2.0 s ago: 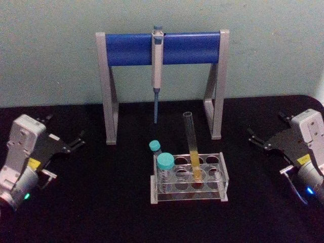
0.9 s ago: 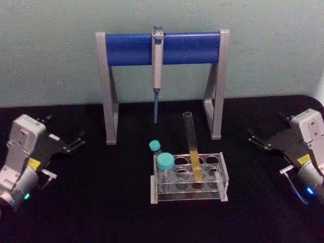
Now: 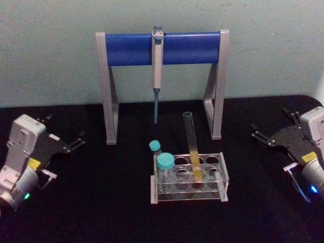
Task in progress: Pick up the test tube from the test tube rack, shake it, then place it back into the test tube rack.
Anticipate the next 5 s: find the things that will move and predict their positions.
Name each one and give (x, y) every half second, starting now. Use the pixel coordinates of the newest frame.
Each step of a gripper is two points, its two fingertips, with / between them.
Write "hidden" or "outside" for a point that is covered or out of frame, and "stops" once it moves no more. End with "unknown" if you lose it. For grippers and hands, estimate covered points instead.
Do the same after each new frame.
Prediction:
robot's right gripper: (255, 124)/(285, 109) (234, 121)/(261, 102) (202, 126)/(225, 106) (183, 133)/(205, 112) (180, 137)/(202, 117) (181, 139)/(202, 120) (181, 139)/(202, 121) (183, 137)/(199, 123) (189, 133)/(195, 127) stops

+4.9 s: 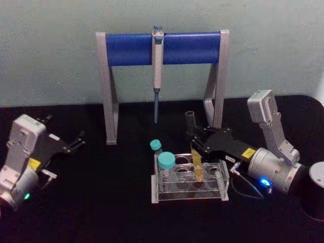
glass test tube with yellow liquid: (194, 146) (198, 133) (202, 122) (207, 110) (205, 115) (222, 124) (233, 115) (224, 108) (215, 111) (219, 108) (224, 104)
robot's right gripper: (190, 132)/(195, 128) (195, 117)/(200, 113) (215, 90)/(221, 86) (213, 90)/(220, 86) (199, 103)/(204, 97) (219, 116)/(223, 110) (240, 98)/(246, 93) (222, 90)/(227, 85) (215, 109)/(219, 103) (240, 103)/(245, 98) (224, 90)/(229, 86)

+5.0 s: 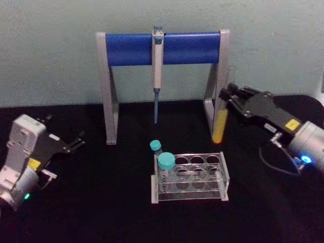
glass test tube with yellow liquid: (224, 104) (223, 104) (221, 104) (217, 106) (204, 116) (202, 120) (200, 122) (200, 126) (199, 131) (197, 137) (196, 141)
robot's right gripper: (224, 90)/(229, 86) (208, 107)/(212, 102) (226, 99)/(231, 94) (215, 90)/(220, 86) (203, 103)/(207, 98) (201, 106)/(205, 100) (199, 108)/(203, 103) (199, 112)/(203, 107) (197, 118)/(201, 113) (195, 124)/(199, 119) (193, 129)/(198, 124)

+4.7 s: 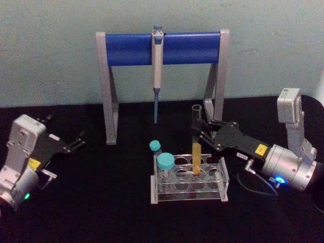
glass test tube with yellow liquid: (196, 139) (196, 143) (196, 146) (196, 148) (197, 149) (197, 149) (196, 148) stops
robot's right gripper: (194, 126)/(198, 121) (193, 130)/(197, 125) (192, 134)/(197, 129) (193, 136)/(197, 131) (194, 137)/(198, 132) (194, 137)/(198, 132) (191, 140)/(199, 131) (187, 144)/(203, 126) (188, 142)/(206, 121) (221, 110)/(248, 94) (238, 128)/(267, 118)

